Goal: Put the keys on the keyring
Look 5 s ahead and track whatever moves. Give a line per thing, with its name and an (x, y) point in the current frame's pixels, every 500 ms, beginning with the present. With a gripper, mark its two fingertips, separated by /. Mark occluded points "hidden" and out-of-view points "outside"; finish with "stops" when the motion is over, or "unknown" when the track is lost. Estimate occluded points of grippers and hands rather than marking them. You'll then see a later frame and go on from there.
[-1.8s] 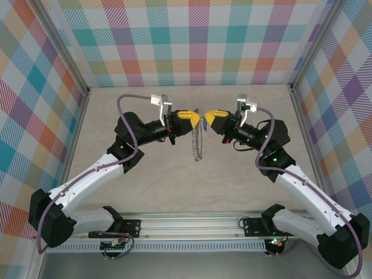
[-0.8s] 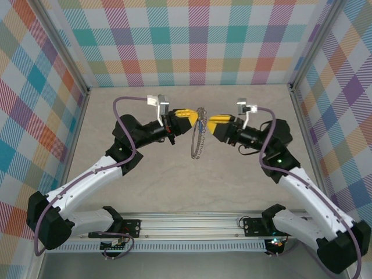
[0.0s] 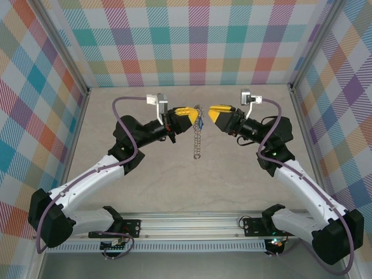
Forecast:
key with blue tag: (201, 122) (201, 122) (200, 123) (201, 126) (204, 125) (206, 126) (207, 129) (206, 129) (206, 126) (203, 117) (203, 115)
robot's left gripper: (197, 112)/(197, 112) (199, 112)/(199, 112) (199, 112)/(199, 112) (198, 109)/(200, 112) (187, 103)/(193, 112) (192, 108)/(195, 117) (197, 112)/(198, 119) (199, 116)/(200, 121) (202, 118)/(202, 118) (199, 109)/(199, 109) (199, 108)/(199, 108)
robot's right gripper: (210, 112)/(210, 108) (202, 113)/(202, 111) (202, 115)/(202, 114) (202, 116)/(202, 116) (205, 116)/(205, 115) (205, 119)/(206, 118) (204, 122)/(204, 122) (203, 121)/(203, 121) (204, 119)/(204, 119) (205, 123)/(206, 121) (204, 122)/(205, 117)

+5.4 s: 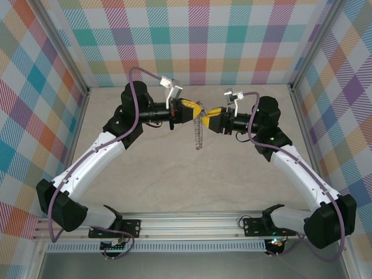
large metal keyring: (198, 126) (202, 133) (200, 132) (199, 131) (199, 130) (203, 129) (204, 128) (202, 127) stops
robot's right gripper: (202, 119)/(203, 115) (205, 120)/(205, 120) (205, 125)/(205, 124) (207, 121)/(211, 115) (201, 118)/(206, 112) (203, 113)/(206, 110) (205, 114)/(206, 113) (203, 124)/(206, 121) (205, 123)/(214, 114) (195, 121)/(204, 112) (198, 115)/(208, 108)

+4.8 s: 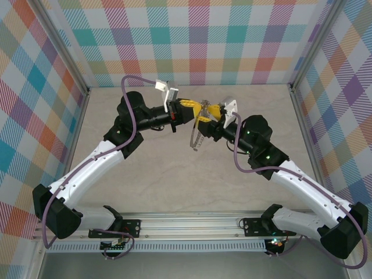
large metal keyring: (200, 126) (201, 126) (201, 126) (200, 129) (198, 129) (191, 127) (193, 128) (195, 130) (200, 130) (201, 129) (202, 128)
key with blue tag: (205, 111) (206, 110) (207, 109) (208, 110) (204, 114) (199, 120) (201, 122) (201, 123) (201, 123) (204, 123) (205, 122)
robot's right gripper: (197, 117)/(207, 108) (199, 115)/(208, 108) (202, 113)/(208, 108) (205, 113)/(206, 113) (202, 121)/(203, 120) (196, 126)/(196, 126) (214, 134)/(222, 126) (215, 109)/(220, 105) (213, 104)/(214, 101) (212, 108)/(212, 105) (210, 108)/(210, 106)

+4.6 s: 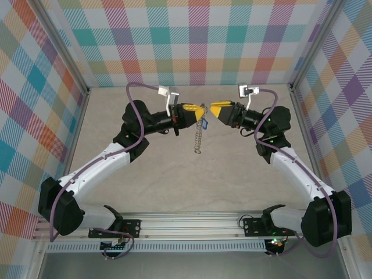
large metal keyring: (201, 128) (203, 128) (204, 128) (203, 128) (201, 128) (201, 129) (208, 133) (205, 135) (205, 135) (204, 132) (206, 128)
robot's left gripper: (203, 111)/(203, 111) (203, 110)/(203, 110) (203, 110)/(203, 110) (203, 110)/(203, 110) (204, 110)/(204, 110) (201, 106)/(203, 110) (193, 100)/(197, 107) (202, 115)/(203, 120) (204, 117)/(205, 121) (206, 116)/(207, 119) (207, 116)/(207, 116)
robot's right gripper: (212, 108)/(211, 105) (209, 108)/(209, 106) (208, 109)/(208, 107) (206, 111)/(206, 110) (206, 110)/(206, 109) (206, 112)/(206, 112) (209, 116)/(210, 116) (209, 120)/(209, 120) (208, 119)/(209, 119) (208, 118)/(208, 118) (208, 116)/(208, 115)

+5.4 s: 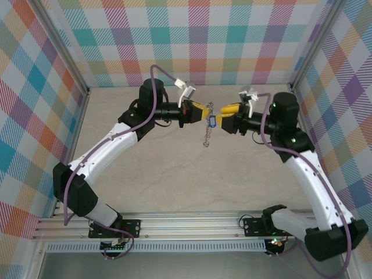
large metal keyring: (209, 124) (205, 123) (204, 123) (206, 124) (207, 125) (205, 123) (202, 121) (201, 119) stops
key with blue tag: (212, 120) (209, 116) (208, 116) (208, 121) (208, 123) (206, 121) (204, 119) (203, 117) stops
robot's left gripper: (208, 112)/(208, 112) (204, 107)/(204, 107) (206, 110)/(206, 110) (208, 111)/(208, 111) (208, 110)/(208, 111) (207, 111)/(207, 111) (205, 108)/(205, 108) (204, 105)/(204, 105) stops
robot's right gripper: (217, 117)/(221, 111) (218, 123)/(222, 115) (211, 123)/(213, 116) (211, 118)/(211, 117) (207, 122)/(207, 122) (201, 123)/(201, 123) (209, 136)/(212, 131) (213, 116)/(215, 114) (212, 107)/(212, 106) (210, 106)/(210, 105) (209, 103)/(209, 102)

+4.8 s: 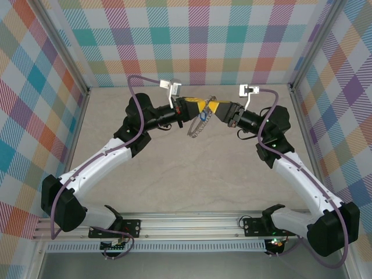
large metal keyring: (202, 117) (199, 115) (199, 118) (200, 120) (201, 126) (202, 133) (201, 134) (200, 133) (199, 132) (200, 132) (206, 127)
key with blue tag: (203, 116) (203, 115) (202, 115) (202, 115) (203, 119) (204, 125) (204, 126) (204, 126) (203, 125) (205, 124) (209, 119)
robot's left gripper: (205, 103)/(205, 103) (205, 102)/(205, 102) (205, 101)/(205, 101) (203, 100)/(205, 102) (189, 97)/(195, 102) (195, 103)/(199, 107) (198, 112)/(200, 116) (199, 112)/(201, 116) (200, 114)/(201, 116) (203, 115)/(203, 115) (206, 112)/(206, 112)
robot's right gripper: (210, 104)/(210, 103) (208, 102)/(208, 102) (208, 102)/(208, 102) (206, 101)/(206, 101) (207, 110)/(207, 109) (205, 118)/(205, 118) (204, 117)/(204, 117) (203, 117)/(203, 117) (203, 115)/(203, 114) (204, 114)/(205, 113) (214, 114)/(219, 109)

